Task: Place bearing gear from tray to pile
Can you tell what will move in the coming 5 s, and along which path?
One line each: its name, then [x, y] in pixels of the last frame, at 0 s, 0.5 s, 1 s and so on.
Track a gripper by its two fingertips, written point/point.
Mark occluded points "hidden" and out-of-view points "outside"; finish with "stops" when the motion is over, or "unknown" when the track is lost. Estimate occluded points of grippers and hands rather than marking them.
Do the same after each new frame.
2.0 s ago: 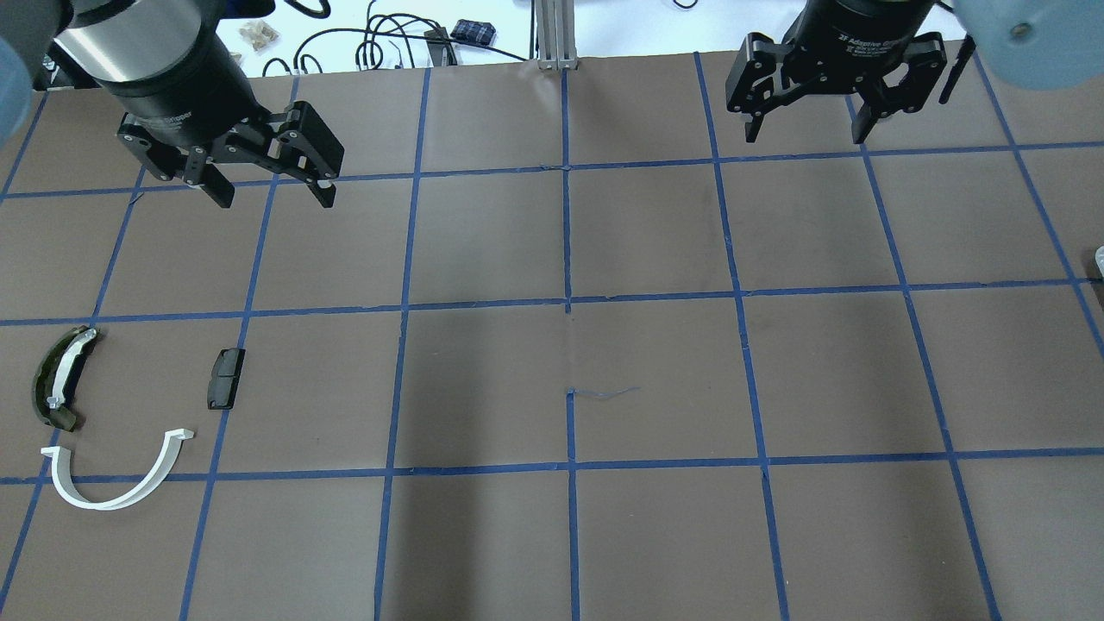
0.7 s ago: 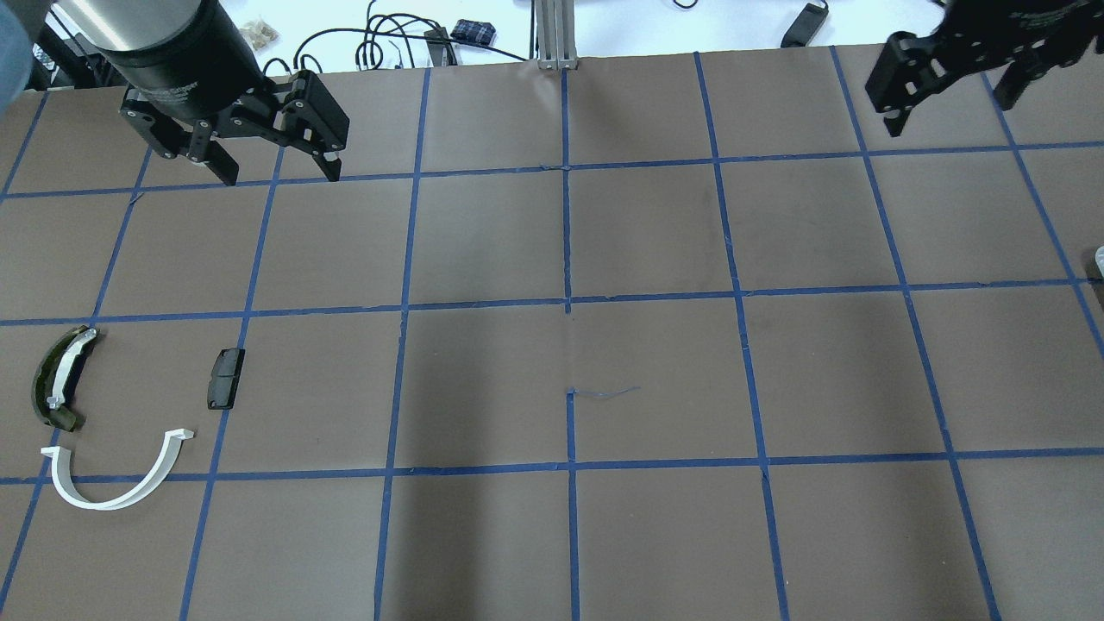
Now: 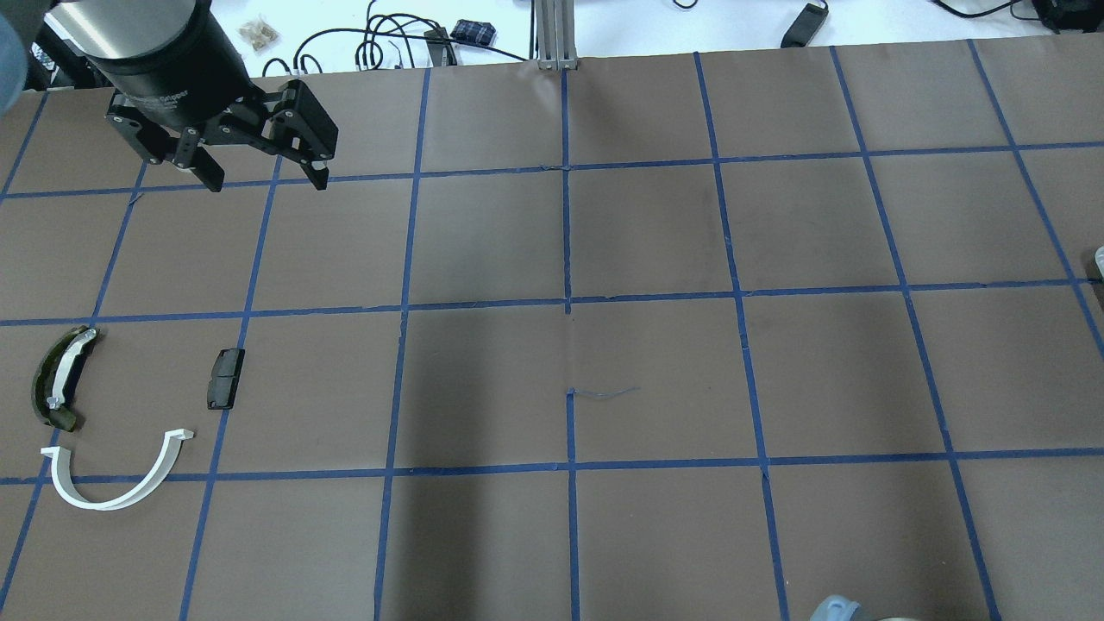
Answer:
small black bearing gear: hidden hidden hidden hidden hidden hidden hidden hidden hidden [960, 187] [689, 206]
robot's right gripper: outside outside outside outside outside outside outside outside outside [966, 187]/[983, 180] [674, 202]/[693, 198]

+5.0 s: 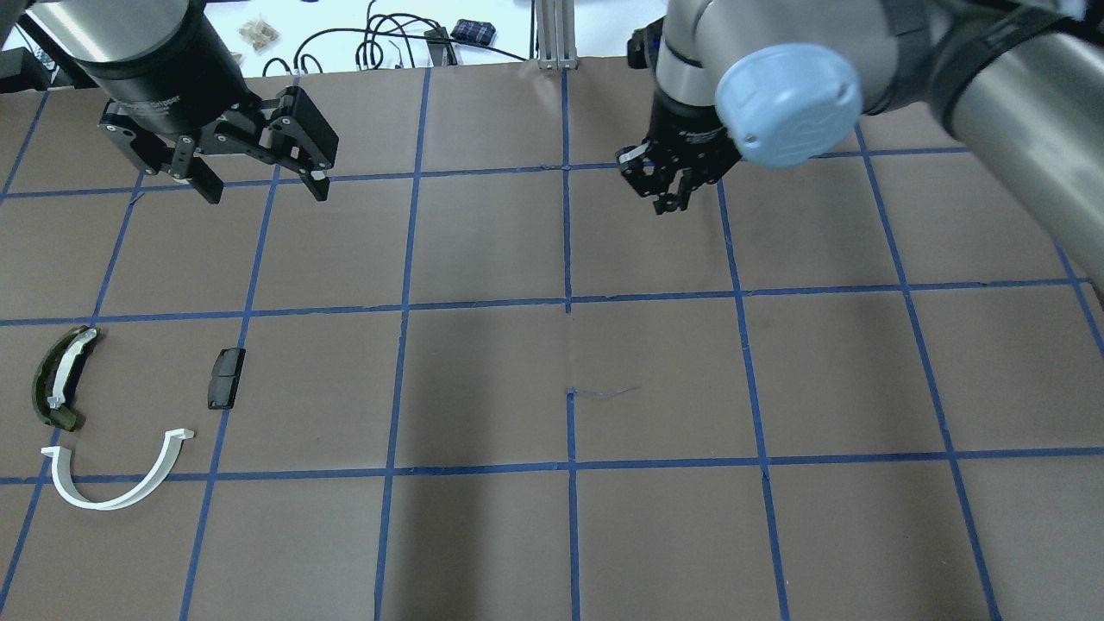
small black bearing gear: [669, 207] [579, 274] [540, 309] [518, 310] [518, 310] [518, 310] [518, 310] [518, 310] [512, 310] [463, 302] [334, 291]
robot's left gripper: [224, 196]/[322, 193] [225, 196]/[323, 193] [228, 195]/[326, 194] [265, 203]/[356, 200] [411, 221]/[484, 217] [488, 272]/[552, 269] [490, 299]/[550, 299] [483, 315]/[539, 314] [493, 312]/[523, 312] [481, 302]/[496, 302] [316, 282]/[330, 283]
robot's right gripper: [662, 208]/[681, 204] [573, 279]/[589, 276] [538, 295]/[563, 289] [608, 231]/[673, 215] [863, 184]/[933, 157] outside outside outside outside outside outside

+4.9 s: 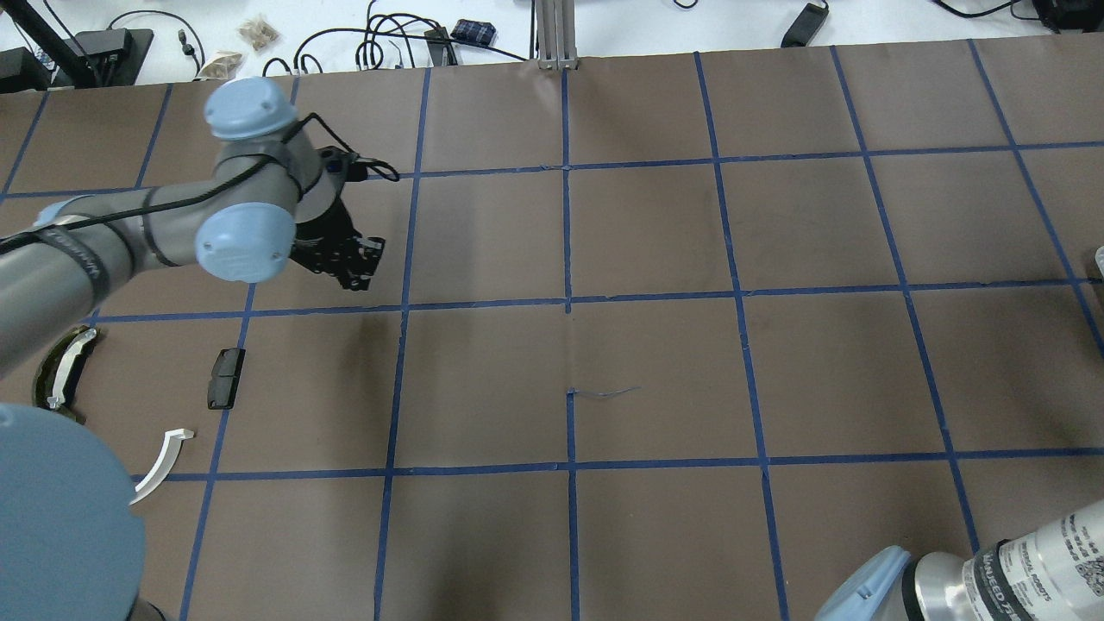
small black bearing gear: [355, 285] [250, 319] [145, 353] [150, 371] [156, 376] [157, 376] [157, 376] [157, 376] [157, 376] hidden hidden
small black bearing gear: hidden hidden hidden [1080, 207] [852, 210] [664, 269] [577, 303] [568, 315] [560, 328] stops
robot's left gripper: [358, 284]/[373, 284] [174, 296]/[188, 298] [115, 350]/[128, 352] [143, 370]/[156, 372] [125, 341]/[162, 350] [131, 263]/[181, 280] [181, 223]/[232, 244] [219, 233]/[269, 250] [313, 238]/[371, 250] [481, 278]/[545, 278] [544, 324]/[607, 322]
robot's right gripper: outside outside outside [1087, 206]/[1100, 194] [850, 208]/[868, 200] [628, 268]/[646, 265] [561, 318]/[577, 316] [547, 301]/[596, 298] [625, 193]/[700, 192] [725, 156]/[817, 156] [736, 165]/[833, 162]

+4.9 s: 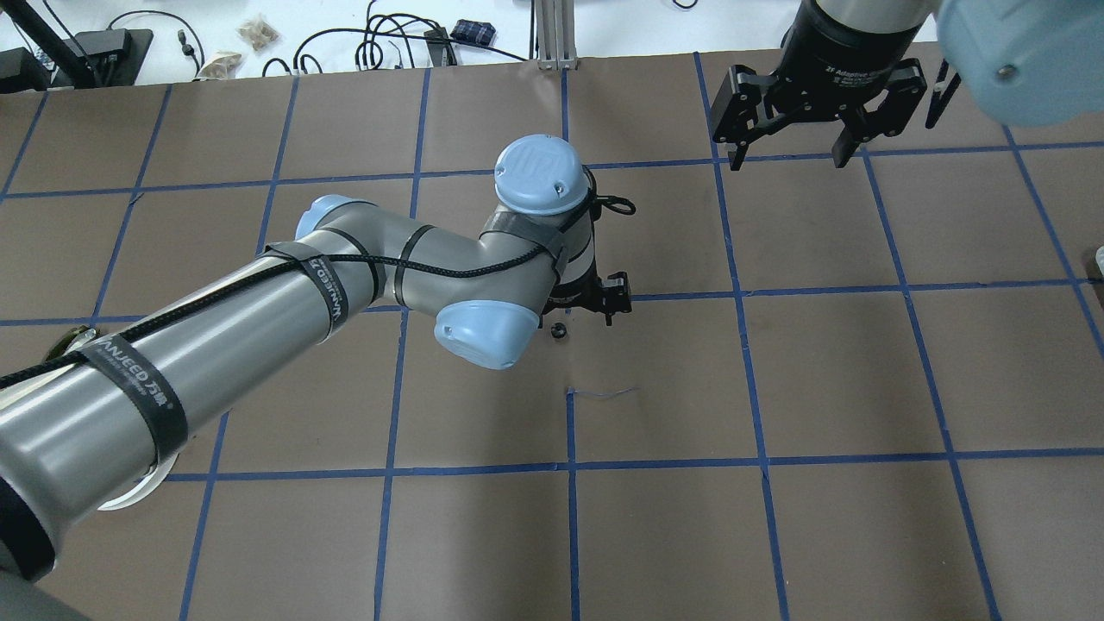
small black bearing gear: [559, 330] [559, 330] [559, 330] [559, 330] [554, 325] [478, 301] [339, 315] [225, 338] [179, 358] [177, 367] [176, 369]
robot's left gripper: [542, 319]/[605, 316] [543, 323]/[603, 321] [534, 329]/[590, 328] [538, 329]/[572, 328] [547, 323]/[563, 323] [477, 296]/[492, 297] [326, 313]/[341, 316] [207, 331]/[221, 335] [171, 355]/[184, 359] [167, 365]/[185, 369] [139, 342]/[187, 350]

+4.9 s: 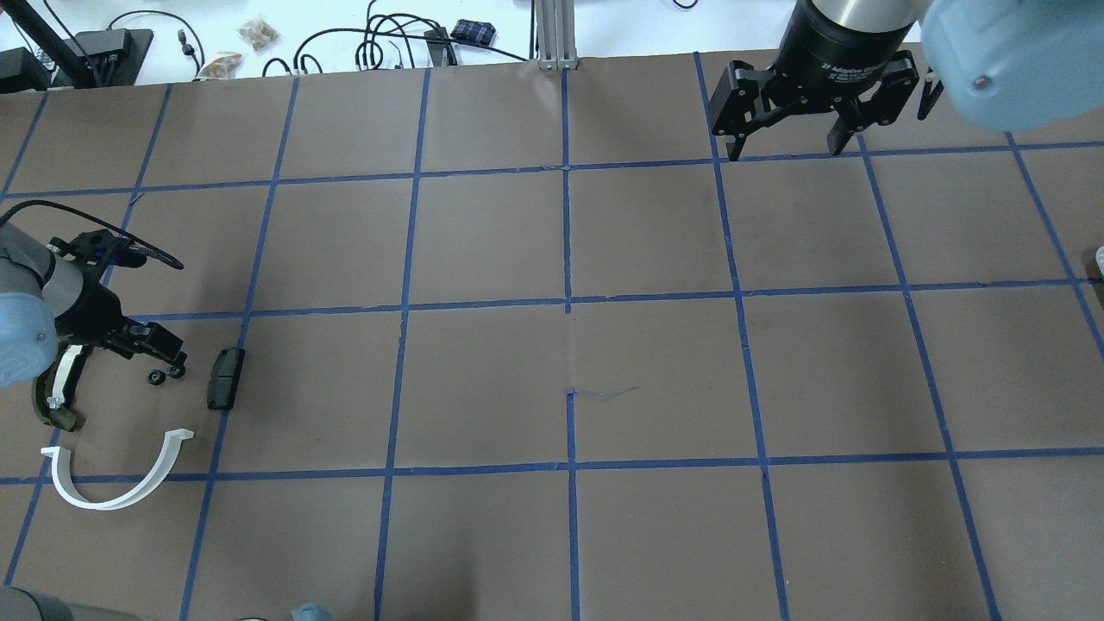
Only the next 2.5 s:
robot's left gripper: [138, 352]/[183, 360] [186, 261]/[244, 265] [292, 210]/[372, 211] [284, 215]/[369, 212] [266, 227]/[353, 223] [266, 231]/[353, 226]

